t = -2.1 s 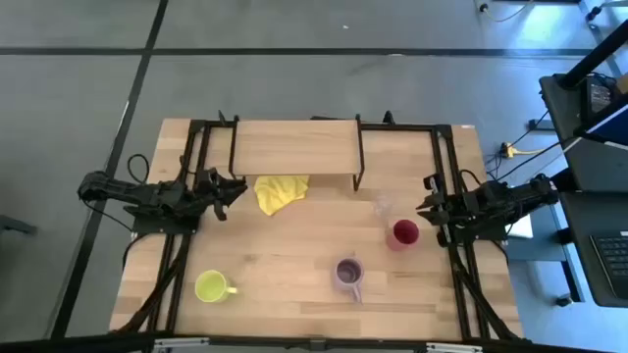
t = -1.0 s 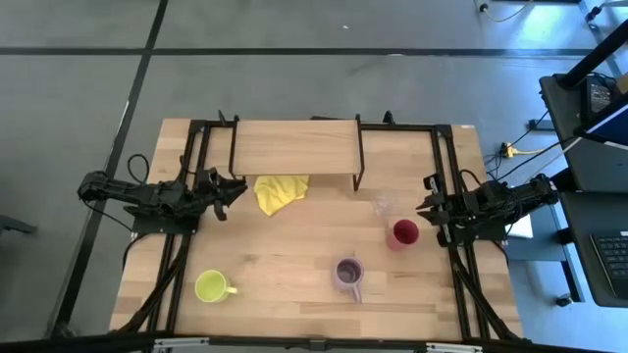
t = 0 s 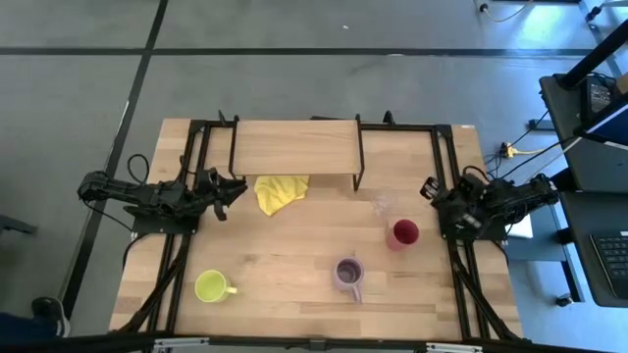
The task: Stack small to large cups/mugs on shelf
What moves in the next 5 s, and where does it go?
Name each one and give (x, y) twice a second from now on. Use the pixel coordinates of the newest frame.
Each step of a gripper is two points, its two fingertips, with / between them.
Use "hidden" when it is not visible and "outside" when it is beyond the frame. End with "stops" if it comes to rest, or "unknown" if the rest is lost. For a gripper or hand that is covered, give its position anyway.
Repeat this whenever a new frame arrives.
pink cup: (402, 234) (402, 234) (402, 234) (402, 234) (402, 234) (402, 235) (402, 235) (398, 236) (390, 234) (374, 202) (357, 154)
robot's right gripper: (434, 206)/(431, 204) (438, 183)/(435, 183) (473, 142)/(469, 141) (430, 155)/(430, 153) (426, 212)/(428, 209) (415, 233)/(422, 220) (407, 233)/(415, 222) (408, 231)/(413, 224) (401, 222)/(401, 222) (361, 196)/(361, 196) (358, 130)/(358, 129)

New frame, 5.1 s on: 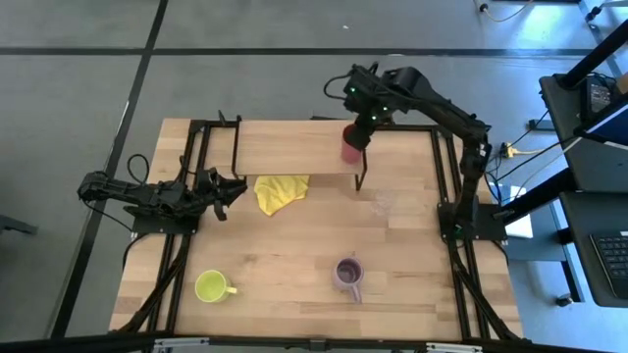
pink cup: (353, 144) (334, 137) (340, 133) (345, 137) stops
robot's left gripper: (247, 182)/(248, 187) (247, 182)/(248, 187) (247, 182)/(248, 187) (247, 182)/(248, 187) (247, 182)/(248, 187) (246, 181)/(248, 185) (236, 164)/(237, 167) (224, 152)/(223, 154) (223, 150)/(223, 151) (224, 158)/(225, 163) (250, 175)/(251, 181)
robot's right gripper: (359, 130)/(359, 130) (342, 125)/(342, 124) (358, 122)/(358, 122) (353, 124)/(354, 123) (351, 125)/(356, 122) (338, 115)/(345, 110) (340, 88)/(348, 81) (339, 89)/(347, 83) (339, 89)/(347, 83) (344, 103)/(352, 96) (357, 158)/(363, 150)

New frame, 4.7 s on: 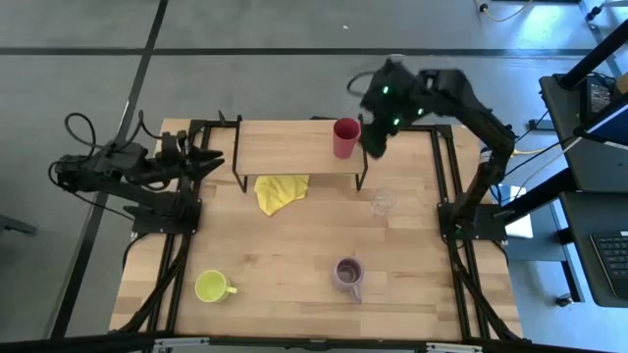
lavender mug: (348, 276) (348, 276) (348, 276) (348, 276) (348, 276) (340, 268) (322, 248) (317, 242) (316, 240) stops
robot's left gripper: (226, 154)/(227, 160) (268, 195)/(267, 201) (297, 243)/(297, 243) (312, 268)/(312, 268) (315, 266)/(316, 266) (312, 267)/(312, 267) (305, 268)/(305, 268) (299, 254)/(299, 254) (307, 250)/(308, 250) (300, 252)/(300, 252) (291, 233)/(292, 235)
robot's right gripper: (358, 143)/(364, 135) (350, 156)/(356, 147) (388, 219)/(389, 217) (406, 269)/(406, 268) (377, 289)/(377, 289) (346, 280)/(346, 280) (323, 258)/(323, 258) (331, 274)/(332, 273) (328, 251)/(328, 251) (326, 246)/(327, 244) (325, 251)/(330, 247)

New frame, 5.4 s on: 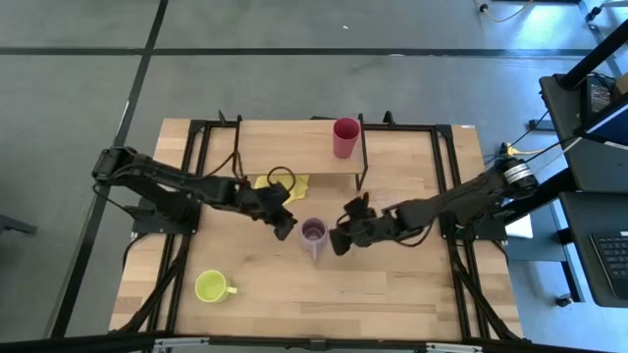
lavender mug: (314, 236) (314, 237) (314, 237) (314, 236) (313, 228) (310, 197) (307, 155) (311, 148) stops
robot's left gripper: (294, 217)/(298, 222) (303, 206)/(307, 212) (304, 218)/(309, 226) (307, 219)/(311, 226) (307, 220)/(307, 221) (300, 165)/(301, 166) (292, 130)/(293, 131) (303, 129)/(303, 129) (302, 125)/(304, 127) (302, 130)/(304, 132) (307, 129)/(310, 133)
robot's right gripper: (328, 232)/(337, 227) (349, 212)/(358, 207) (352, 213)/(362, 208) (353, 213)/(363, 208) (356, 212)/(366, 207) (357, 217)/(367, 212) (360, 220)/(370, 217) (360, 224)/(370, 222) stops

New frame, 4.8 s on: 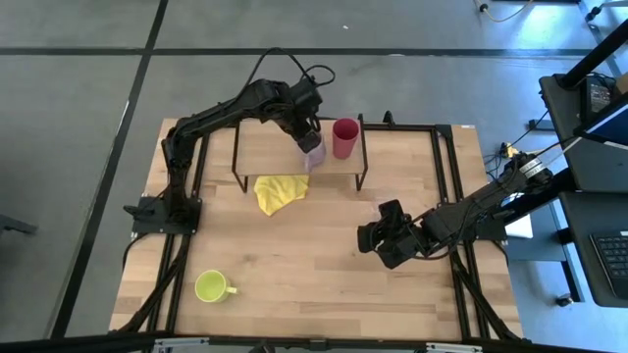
robot's left gripper: (303, 130)/(305, 133) (303, 127)/(307, 132) (287, 124)/(291, 129) (261, 202)/(265, 208) (215, 254)/(217, 261) (197, 251)/(198, 258) (204, 265)/(205, 271) (196, 279)/(200, 286) (200, 271)/(205, 277) (198, 273)/(203, 279) (199, 277)/(205, 283)
robot's right gripper: (360, 228)/(370, 225) (361, 228)/(371, 225) (361, 228)/(372, 224) (343, 242)/(350, 235) (358, 238)/(365, 230) stops

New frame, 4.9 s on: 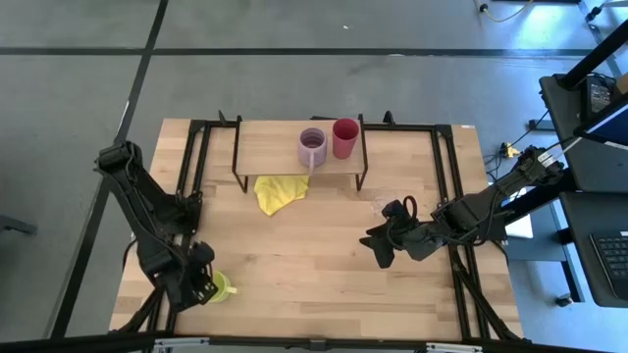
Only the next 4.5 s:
lime green mug: (214, 286) (224, 258) (234, 229) (251, 188) (270, 151) (274, 150) (279, 149) stops
robot's left gripper: (199, 276)/(204, 282) (203, 278)/(204, 279) (213, 238)/(213, 239) (250, 161)/(250, 161) (273, 131)/(273, 131) (277, 133)/(277, 134) (278, 133)/(278, 134) (279, 130)/(278, 134) (283, 129)/(283, 132) (286, 131)/(285, 134)
robot's right gripper: (360, 241)/(367, 234) (360, 241)/(367, 234) (360, 241)/(367, 234) (359, 235)/(366, 229) (350, 240)/(358, 235) (334, 252)/(341, 247) (331, 257)/(339, 252) stops

